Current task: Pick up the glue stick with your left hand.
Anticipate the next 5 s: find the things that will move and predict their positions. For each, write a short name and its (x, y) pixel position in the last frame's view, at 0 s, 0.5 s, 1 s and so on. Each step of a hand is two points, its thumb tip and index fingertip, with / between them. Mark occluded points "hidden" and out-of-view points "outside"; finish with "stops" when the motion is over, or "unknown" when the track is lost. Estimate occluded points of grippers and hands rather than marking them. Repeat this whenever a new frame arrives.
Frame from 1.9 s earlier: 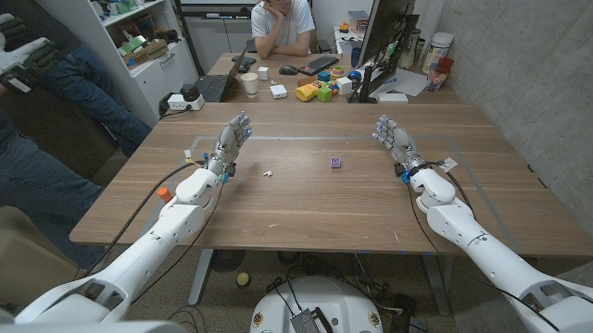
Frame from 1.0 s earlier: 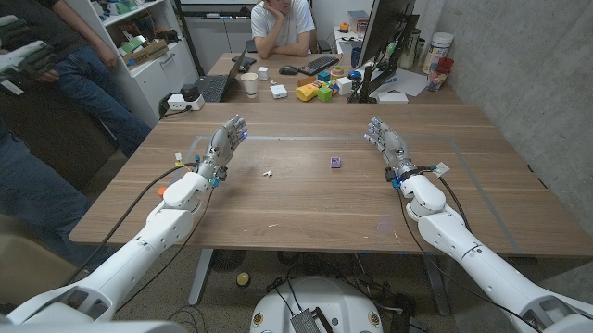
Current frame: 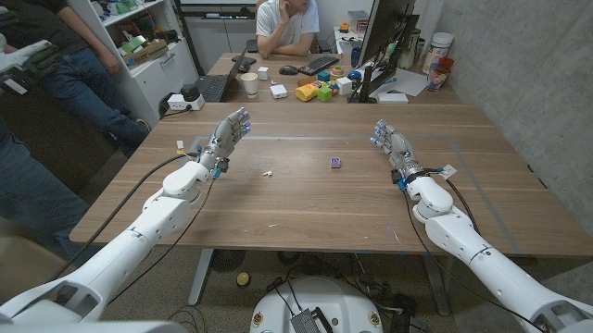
left robot hand: (236, 119)/(243, 108) (229, 120)/(237, 109) (225, 122)/(233, 112) (226, 126)/(227, 117) (221, 130)/(213, 120) (216, 136)/(206, 123) (213, 142)/(204, 130) (211, 149)/(202, 137) (206, 157)/(198, 143) (196, 165)/(189, 150) (185, 169)/(179, 154)
right robot hand: (385, 129)/(381, 120) (386, 126)/(381, 118) (387, 125)/(382, 116) (387, 124)/(383, 116) (387, 124)/(383, 116) (387, 123)/(382, 115) (386, 122)/(381, 113) (385, 120)/(381, 112) (384, 120)/(380, 112) stops

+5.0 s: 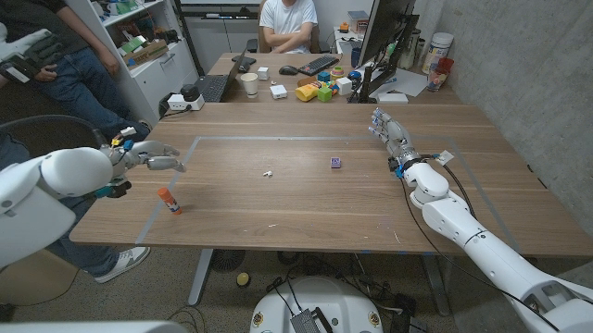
left robot hand: (185, 169)/(179, 154) (178, 173)/(172, 156) (175, 180)/(168, 163) (175, 184)/(167, 166) (177, 190)/(170, 171) (176, 196)/(170, 180) (176, 199)/(171, 185) (177, 201)/(172, 188) (175, 202)/(172, 189) (174, 201)/(171, 189) (172, 197)/(170, 187)

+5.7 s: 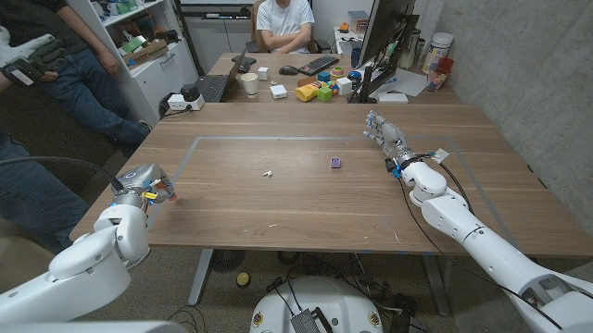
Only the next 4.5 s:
orange glue stick: (165, 189) (166, 187) (166, 185) (167, 181) (165, 175) (163, 168) (160, 156) (157, 146) (153, 135) (150, 127)
left robot hand: (170, 191)/(170, 184) (171, 190)/(170, 182) (172, 188)/(170, 179) (172, 185)/(169, 176) (171, 179)/(168, 170) (169, 172)/(166, 162) (165, 161)/(163, 150) (162, 151)/(159, 139) (158, 141)/(155, 129) (156, 133)/(152, 120)

